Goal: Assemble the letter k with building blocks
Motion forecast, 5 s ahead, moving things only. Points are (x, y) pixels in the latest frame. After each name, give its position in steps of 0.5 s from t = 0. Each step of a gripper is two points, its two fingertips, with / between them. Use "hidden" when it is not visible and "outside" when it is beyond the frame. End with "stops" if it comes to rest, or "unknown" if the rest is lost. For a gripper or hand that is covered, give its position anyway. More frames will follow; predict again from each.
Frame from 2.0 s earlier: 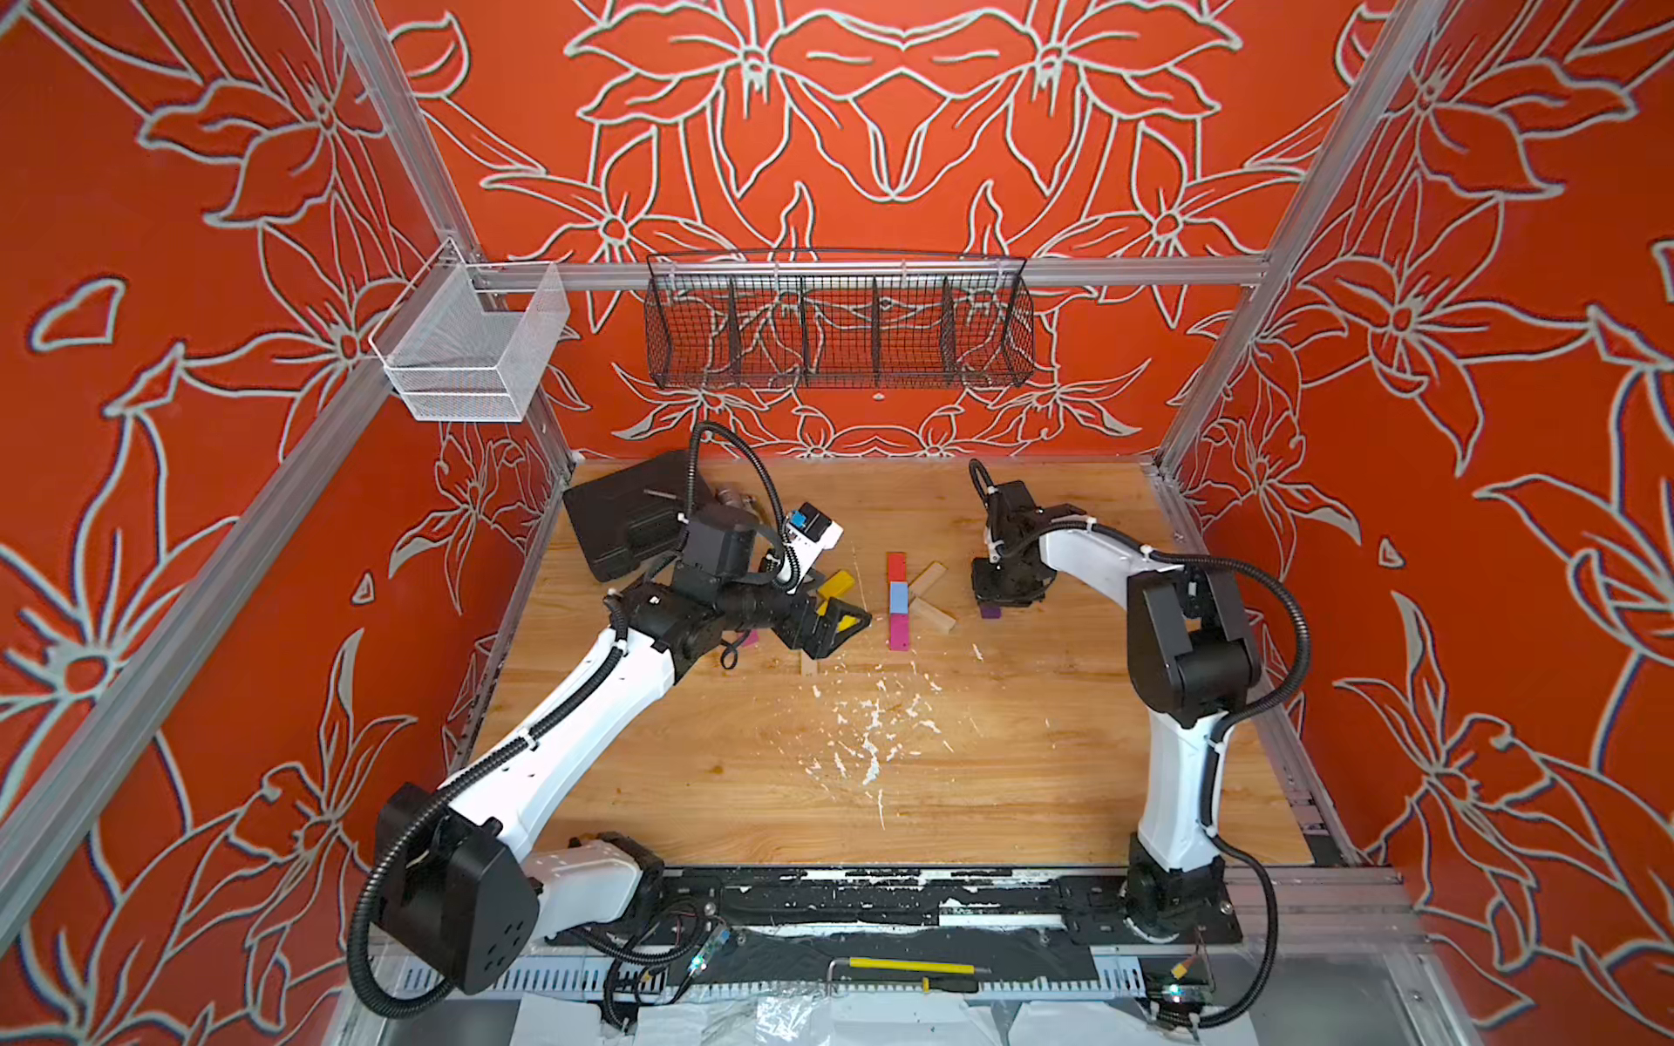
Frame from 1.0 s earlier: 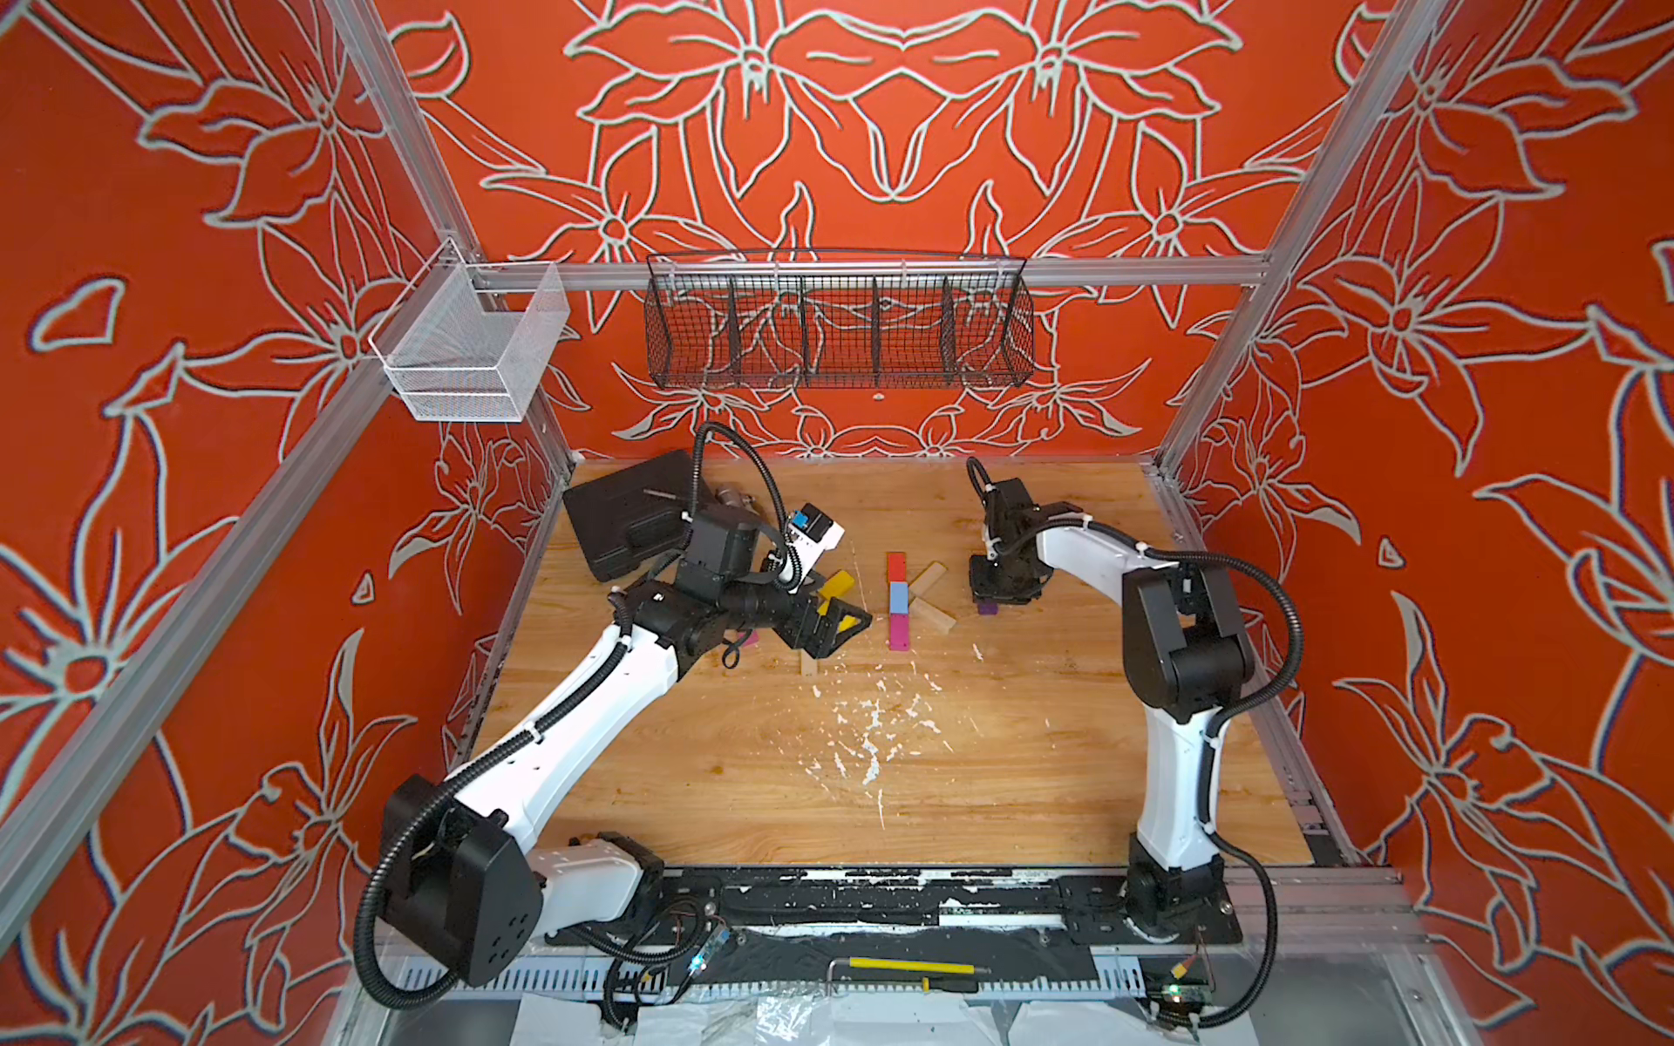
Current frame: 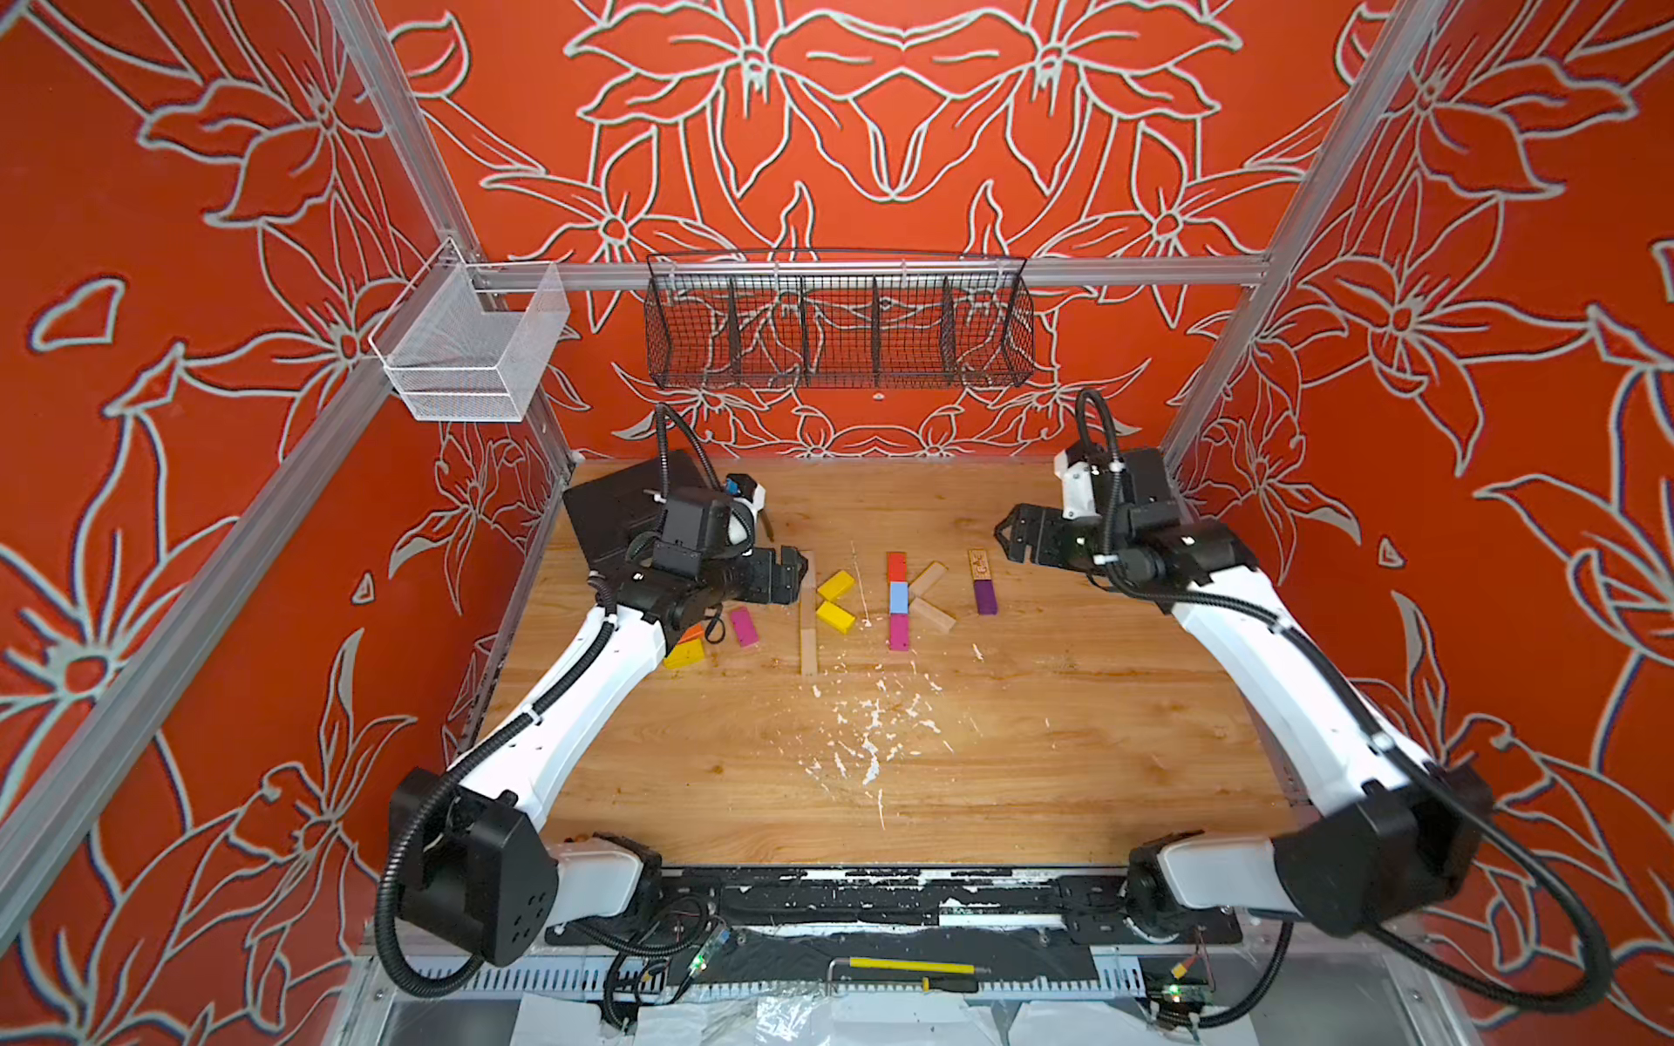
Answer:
magenta block: (743, 625) (743, 625) (743, 625) (743, 627) (745, 628) hidden hidden (976, 651) stops
left gripper: (806, 573)/(803, 554) (751, 620)/(769, 599) (730, 630)/(769, 615) (732, 630)/(765, 621) (732, 630)/(764, 622) (803, 591)/(832, 581) (934, 628)/(963, 622) (968, 659)/(999, 656) (972, 662)/(1005, 662) (966, 652)/(999, 649) (942, 634)/(963, 624)
right gripper: (997, 528)/(1010, 557) (963, 575)/(997, 609) (944, 609)/(989, 638) (946, 611)/(991, 640) (949, 609)/(994, 635) (994, 570)/(1012, 601) (1064, 594)/(1064, 622) (1088, 599)/(1085, 630) (1088, 599)/(1085, 630) (1077, 601)/(1076, 632) (1038, 613)/(1051, 641)

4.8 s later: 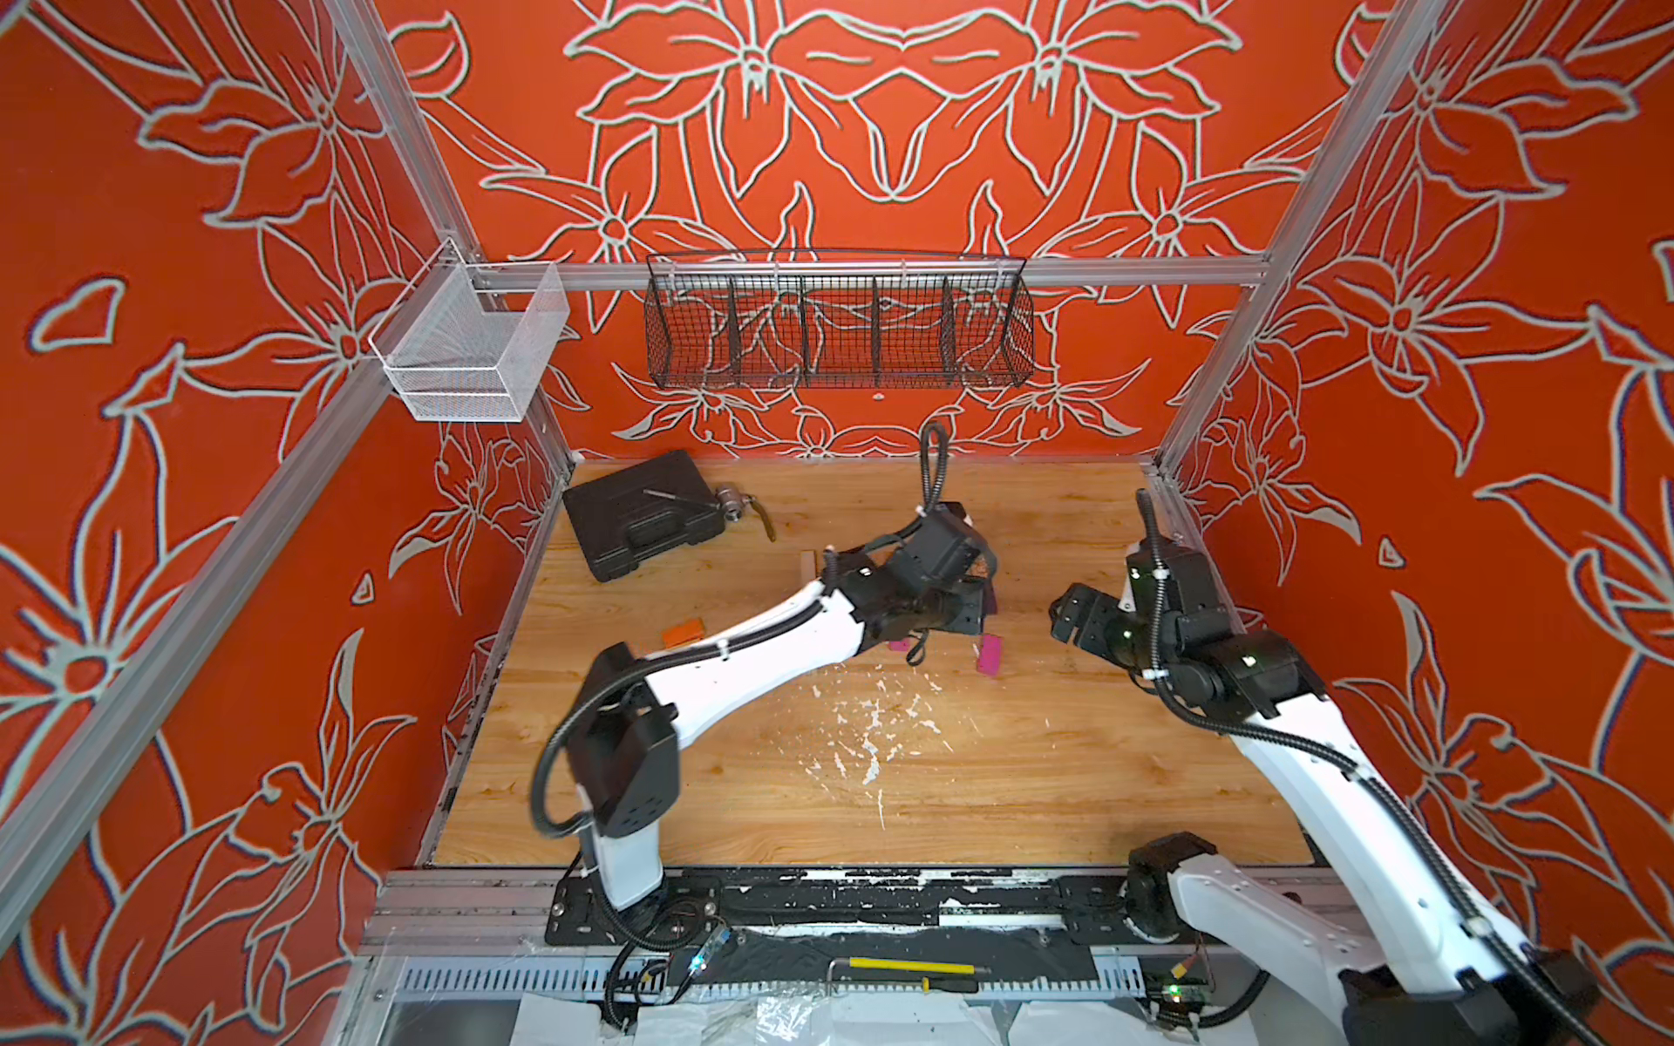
left gripper: (957, 633)/(983, 625) (910, 636)/(923, 622) (899, 656)/(889, 639) (905, 668)/(889, 653) stops
right gripper: (1054, 604)/(1057, 635) (1005, 632)/(1039, 652) (972, 652)/(1018, 664) (975, 651)/(1008, 660) (982, 644)/(1014, 650) (983, 639)/(1013, 642) stops

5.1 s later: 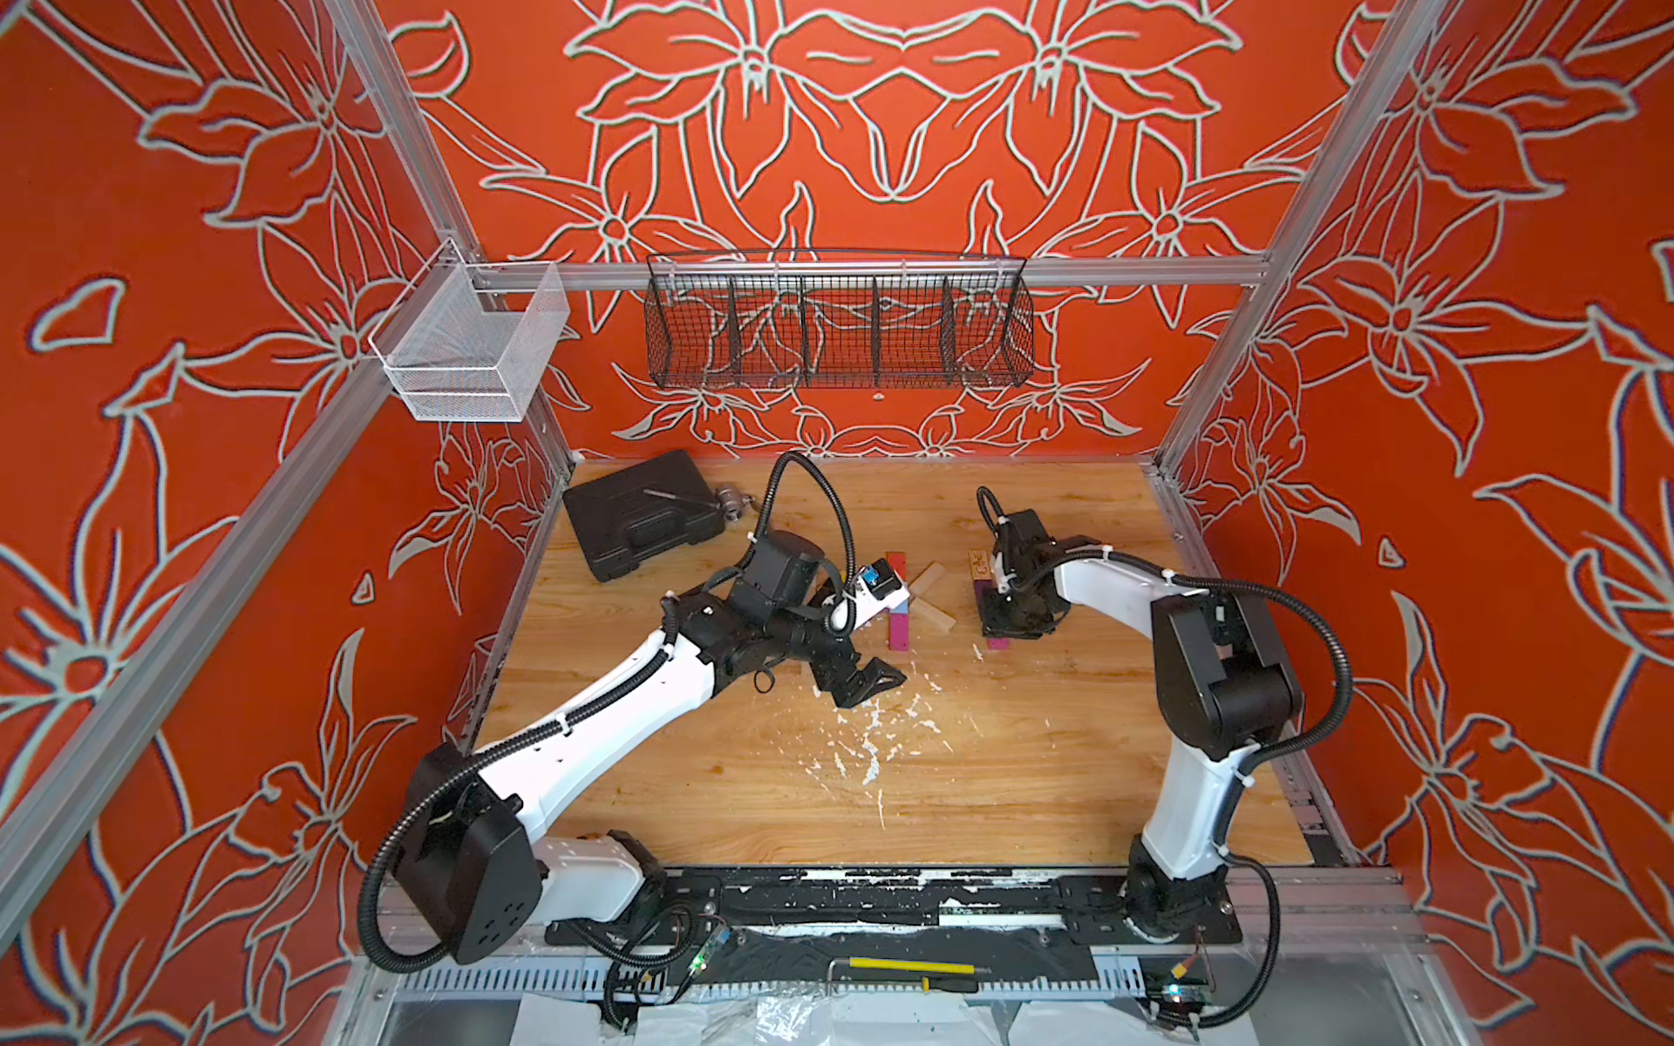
left gripper: (905, 677)/(887, 662) (905, 677)/(887, 662) (902, 677)/(884, 662) (895, 651)/(879, 635) (809, 601)/(818, 578) (679, 647)/(721, 618) (654, 673)/(718, 641) (657, 667)/(711, 644) (688, 657)/(734, 638) (841, 636)/(864, 624) (984, 701)/(1014, 703)
right gripper: (983, 628)/(1012, 633) (981, 628)/(1010, 630) (981, 625)/(1010, 628) (973, 604)/(1015, 615) (992, 545)/(1014, 578) (952, 581)/(991, 620) (949, 583)/(991, 622) (950, 583)/(991, 622) (967, 575)/(1003, 611) (1037, 557)/(1059, 579) (1087, 569)/(1102, 596)

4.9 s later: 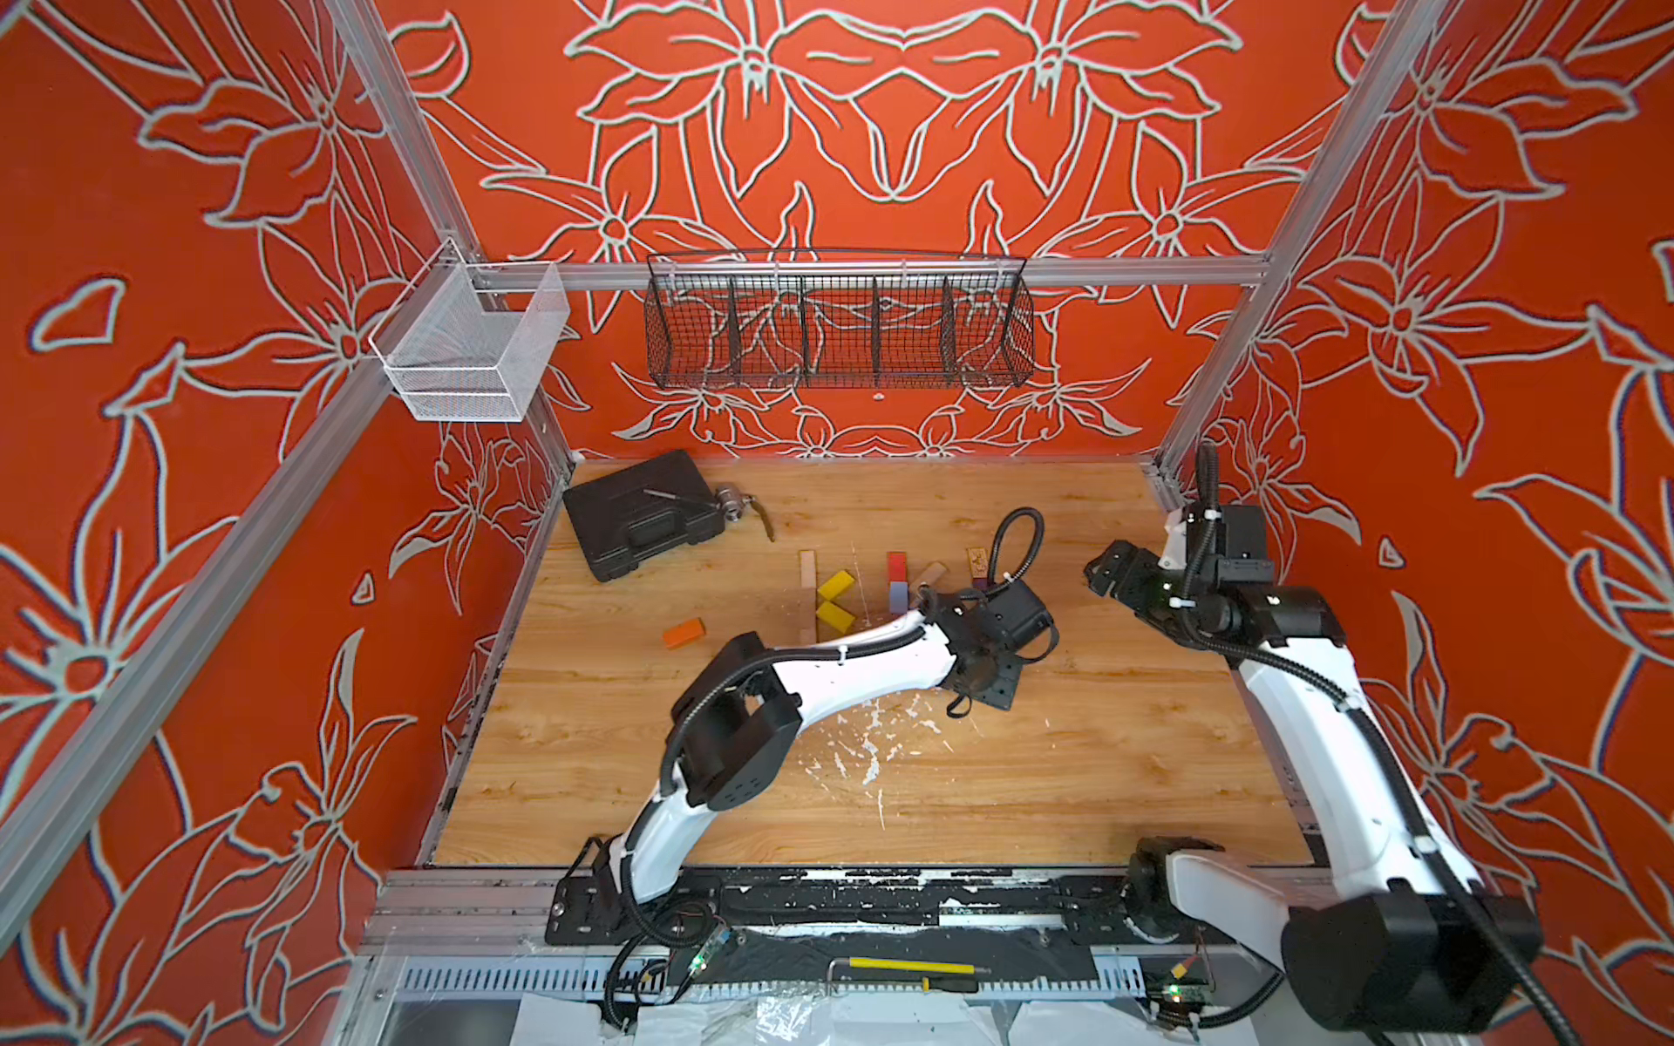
yellow block: hidden hidden hidden hidden hidden (994, 677) (988, 674) (991, 665) (1014, 630) (1032, 599) (1025, 589)
left gripper: (983, 701)/(1012, 703) (988, 700)/(1019, 702) (993, 698)/(1027, 701) (950, 702)/(967, 700) (894, 707)/(890, 699) (853, 711)/(832, 698) stops
right gripper: (1085, 567)/(1101, 594) (1094, 576)/(1106, 604) (1102, 584)/(1111, 615) (1074, 610)/(1080, 641) (1037, 640)/(1041, 671) (1007, 664)/(1010, 696) (996, 660)/(996, 686) (999, 655)/(999, 683) (1022, 619)/(1025, 645) (1039, 589)/(1045, 612) (1027, 577)/(1038, 598)

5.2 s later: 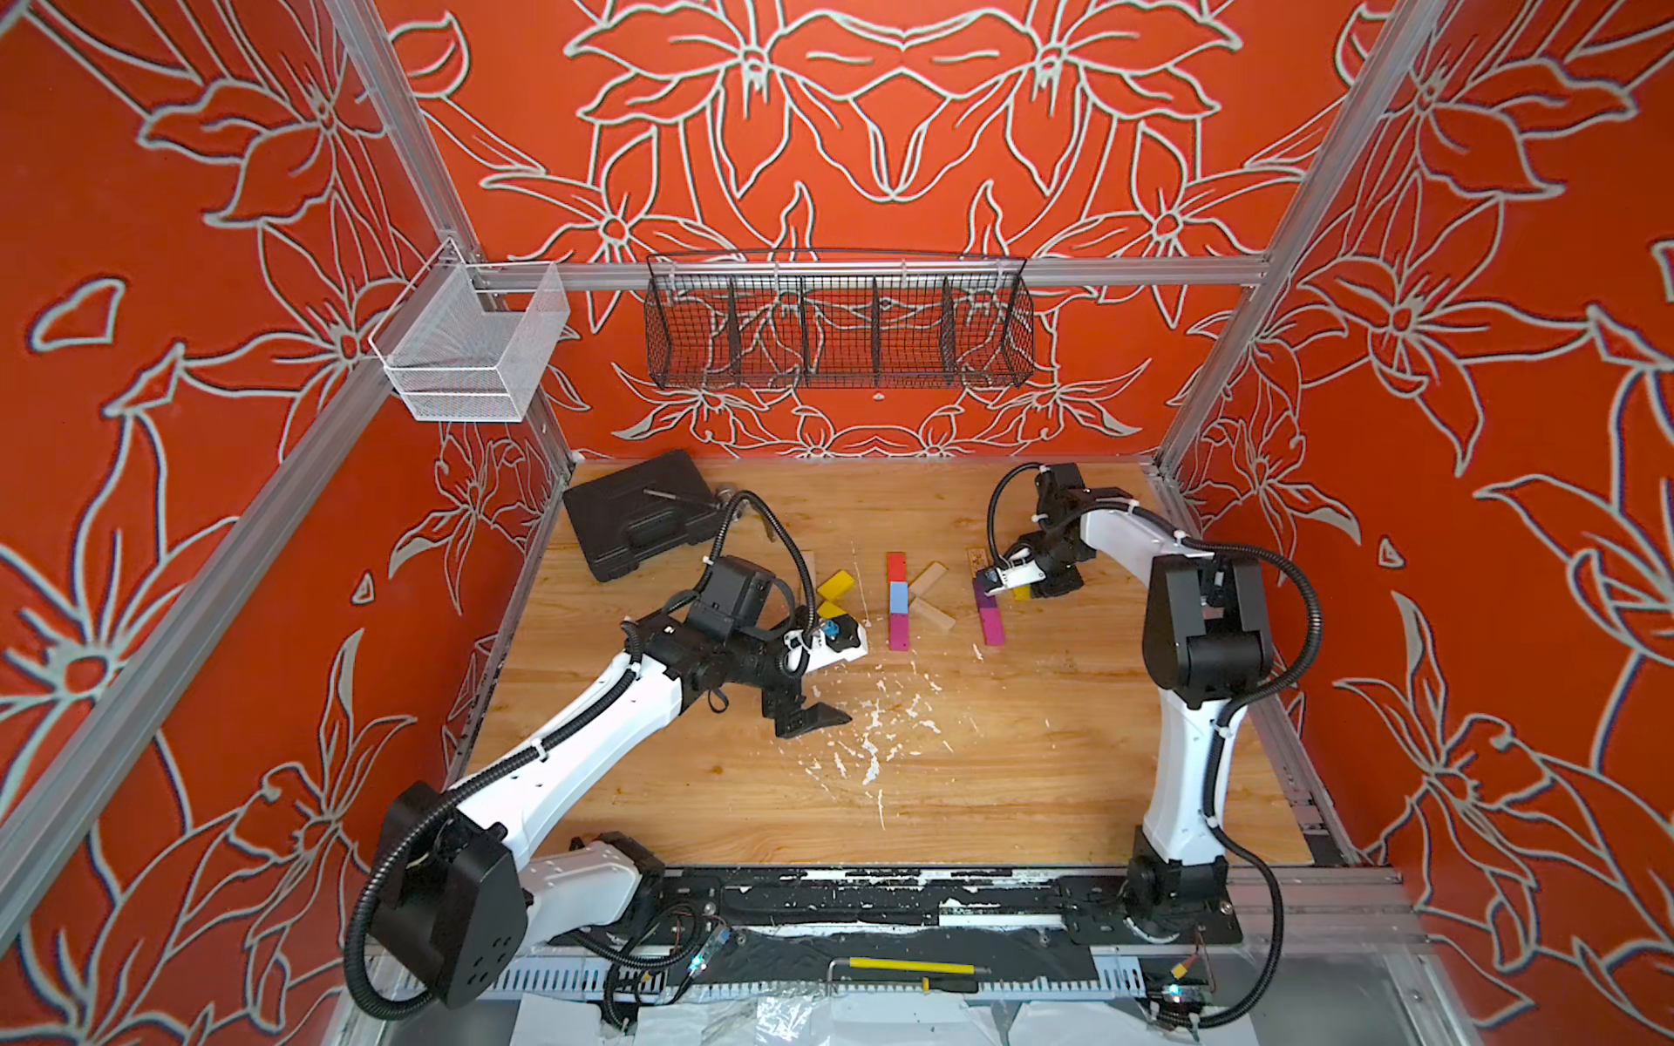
left gripper: (850, 717)/(832, 706) (869, 684)/(848, 671) (879, 628)/(861, 617) stops
right gripper: (1023, 573)/(1036, 594) (1023, 537)/(1053, 561) (1033, 552)/(1072, 583) (1016, 552)/(1058, 593) (1010, 562)/(1044, 596) (1007, 567)/(1036, 596) (1005, 565)/(1031, 594) (1000, 562)/(1026, 589) (995, 558)/(1021, 584) stops

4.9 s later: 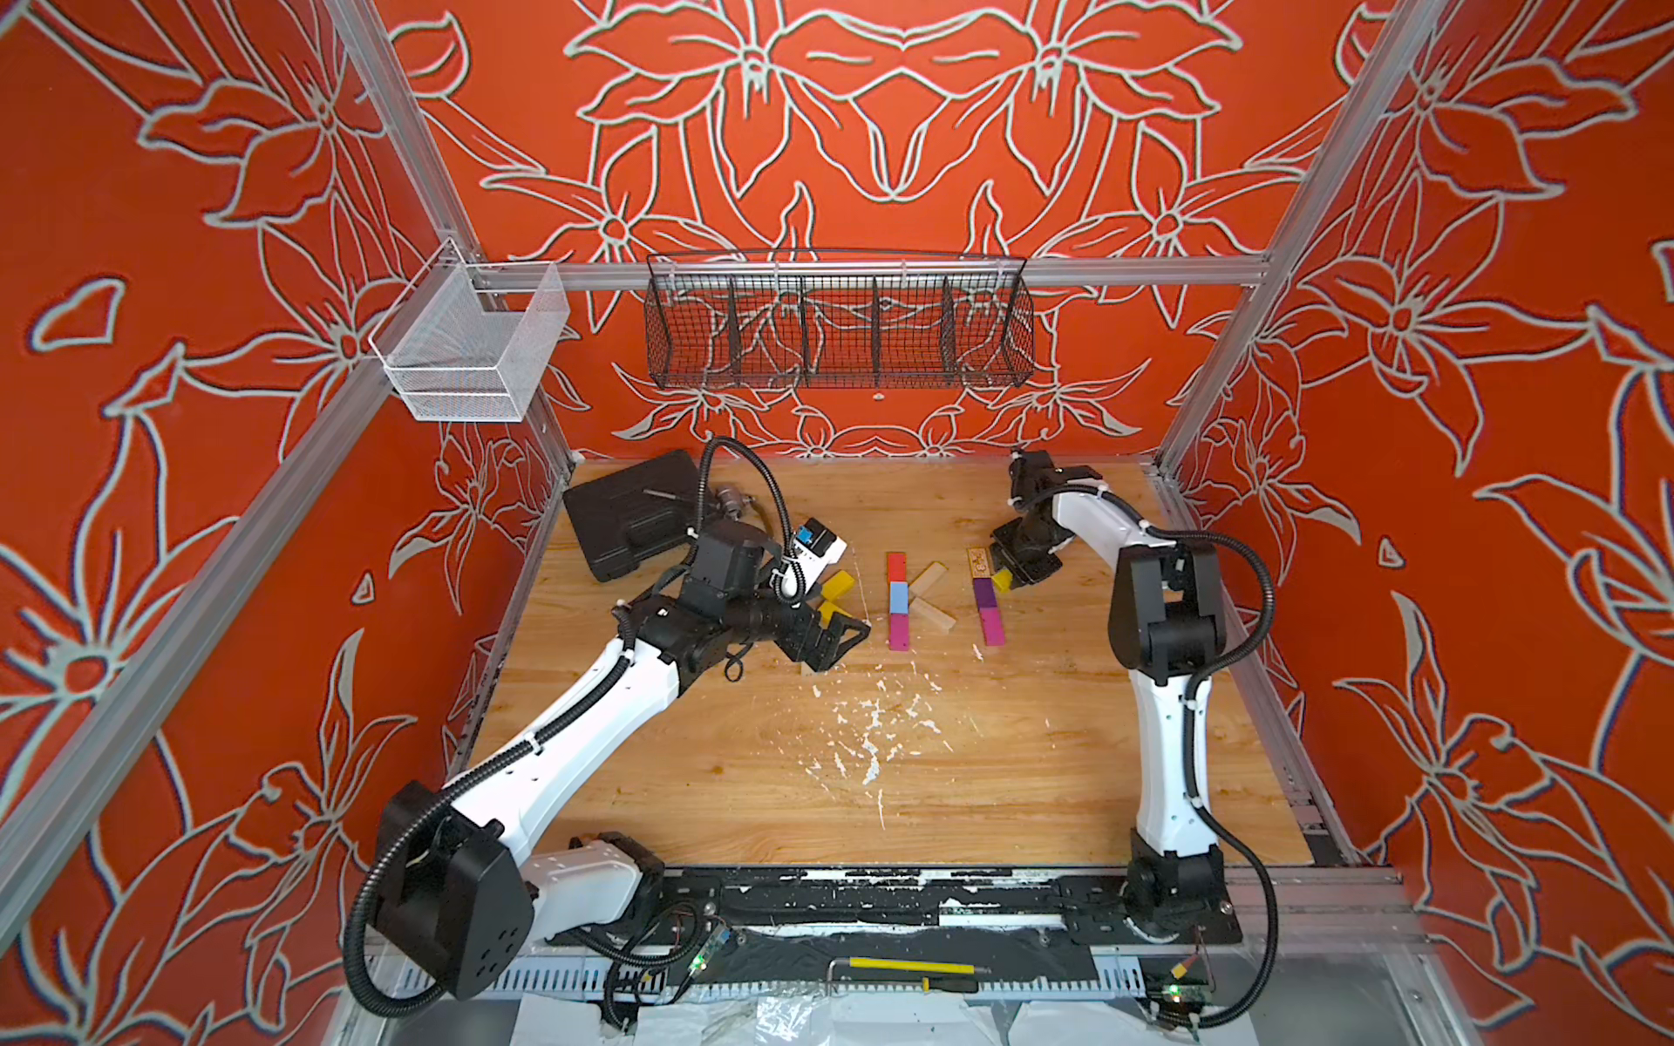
orange block: hidden hidden (683, 633) (683, 633) (683, 633) hidden (677, 635) (734, 602) (840, 567) hidden hidden
left gripper: (868, 630)/(853, 620) (840, 619)/(832, 601) (792, 606)/(799, 575) (697, 619)/(718, 586) (672, 638)/(701, 621) (671, 635)/(698, 636) (666, 635)/(694, 638) (721, 613)/(750, 607) (853, 625)/(878, 609) (920, 690)/(953, 686) (949, 719)/(986, 717)
right gripper: (994, 557)/(1020, 583) (993, 527)/(1037, 573) (1020, 504)/(1049, 529) (1022, 537)/(1062, 585) (1018, 573)/(1066, 626) (1024, 584)/(1069, 635) (1032, 572)/(1068, 620) (1054, 554)/(1072, 590) (1089, 562)/(1096, 597) (1116, 581)/(1115, 619) (1127, 588)/(1122, 628)

